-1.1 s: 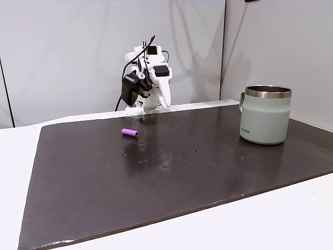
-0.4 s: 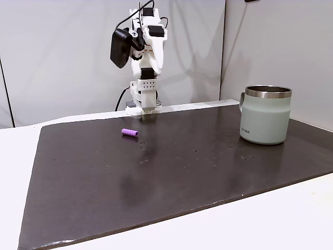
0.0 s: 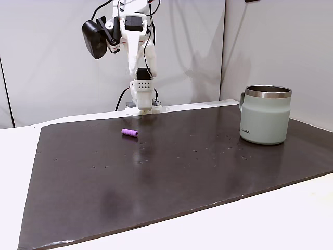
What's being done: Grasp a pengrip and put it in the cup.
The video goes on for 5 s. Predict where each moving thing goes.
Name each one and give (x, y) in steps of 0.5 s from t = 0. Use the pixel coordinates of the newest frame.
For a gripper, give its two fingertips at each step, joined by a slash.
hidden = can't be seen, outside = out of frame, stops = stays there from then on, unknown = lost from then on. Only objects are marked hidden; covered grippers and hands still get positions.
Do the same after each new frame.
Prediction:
purple pen grip: (130, 133) (130, 133) (130, 133) (130, 133) (129, 132) (130, 124) (148, 94) (198, 83) (229, 76) (255, 70) hidden
white robot gripper: (132, 76)/(134, 78) (121, 106)/(124, 105) (135, 113)/(136, 108) (131, 128)/(133, 121) (132, 138)/(132, 129) (134, 127)/(134, 124) (152, 97)/(151, 94) (205, 83)/(199, 82) (236, 76)/(228, 75) (261, 70)/(252, 71) (277, 64)/(263, 70)

